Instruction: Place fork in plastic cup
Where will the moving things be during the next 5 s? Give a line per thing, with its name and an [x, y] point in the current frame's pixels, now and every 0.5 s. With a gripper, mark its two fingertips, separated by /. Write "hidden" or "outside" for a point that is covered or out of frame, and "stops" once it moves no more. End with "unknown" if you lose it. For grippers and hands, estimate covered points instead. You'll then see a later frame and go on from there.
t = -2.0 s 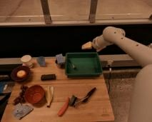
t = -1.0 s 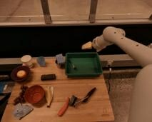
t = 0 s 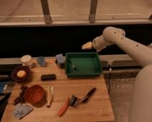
robot's right gripper: [83, 49]/[95, 50] [79, 51]/[92, 51] [70, 54]/[82, 52] [72, 60]/[85, 57] [75, 62]/[87, 59] [75, 64]/[87, 61] [75, 66]/[87, 64] [74, 67]/[86, 64] [74, 68]/[85, 66] [71, 71]/[82, 68] [70, 73]/[80, 69]

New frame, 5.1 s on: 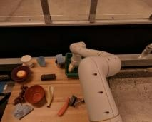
metal fork: [73, 65] [72, 65] [72, 65] [73, 65] [76, 60] [77, 60] [78, 60] [73, 60] [71, 60] stops
green plastic tray: [84, 65] [84, 65] [84, 65] [84, 65] [84, 65] [84, 65] [84, 65] [82, 64] [80, 63] stops
robot's right gripper: [70, 73]/[79, 69] [72, 72]/[75, 71] [73, 71]/[74, 71] [75, 70]/[75, 70] [80, 63]/[81, 63] [83, 61]/[84, 61] [82, 62]/[83, 62] [77, 64]/[81, 63] [73, 64]/[81, 64] [72, 64]/[81, 63] [76, 64]/[79, 63]

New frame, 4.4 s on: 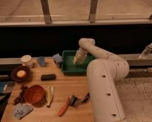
robot's right gripper: [71, 64]/[82, 63] [75, 64]/[79, 63] [76, 63]/[77, 63] [75, 63]/[79, 63] [72, 63]/[82, 62] [72, 63]/[82, 62] [71, 63]/[82, 62] [70, 63]/[80, 62] [68, 64]/[77, 63] [72, 64]/[74, 64] [73, 64]/[74, 64]

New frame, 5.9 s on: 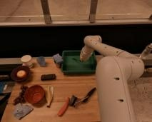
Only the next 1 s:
metal fork: [78, 60] [79, 59] [78, 57]
robot's right gripper: [81, 61]/[82, 61] [83, 58]/[84, 58] [80, 54]/[81, 54]

